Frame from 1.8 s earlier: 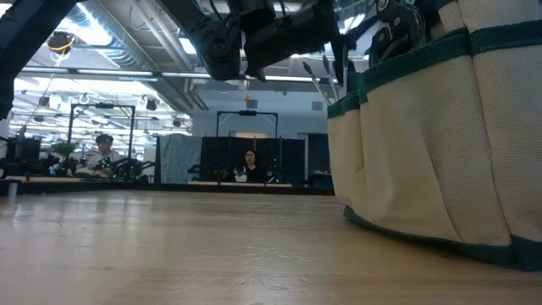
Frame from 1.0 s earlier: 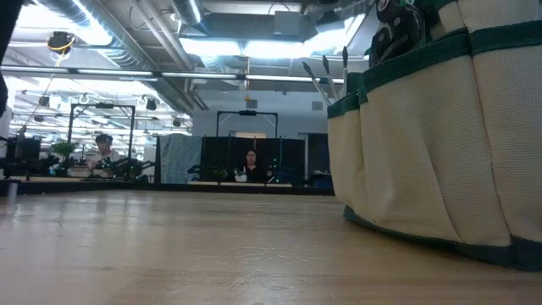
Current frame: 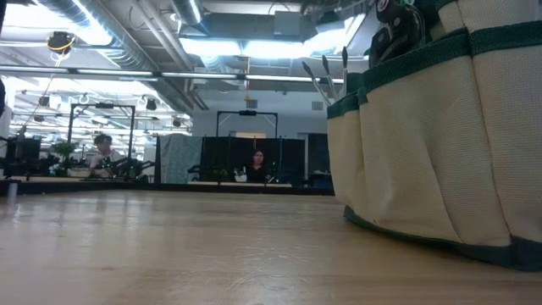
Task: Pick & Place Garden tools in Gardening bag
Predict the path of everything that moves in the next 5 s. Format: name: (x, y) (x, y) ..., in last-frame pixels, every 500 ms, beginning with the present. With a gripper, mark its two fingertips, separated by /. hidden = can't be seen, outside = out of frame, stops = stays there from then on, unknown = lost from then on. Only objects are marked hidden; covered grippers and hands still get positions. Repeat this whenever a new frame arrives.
robot's right gripper: outside outside outside outside/(517, 7) outside/(514, 38) outside/(479, 47) (505, 23)/(451, 63) (463, 53)/(429, 83) (463, 46)/(429, 82) stops

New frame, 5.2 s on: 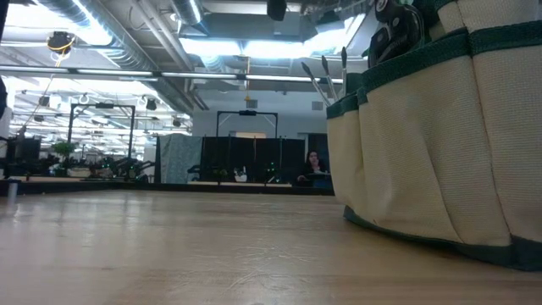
robot's left gripper: outside outside outside outside outside (243, 17)/outside (182, 48)/(178, 34) (170, 63)/(163, 52) (150, 66)/(143, 58) (149, 80)/(142, 73) (149, 80)/(142, 72)
robot's right gripper: (464, 48)/(430, 83) (464, 48)/(430, 83) (449, 64)/(442, 71) (444, 68)/(444, 68) stops

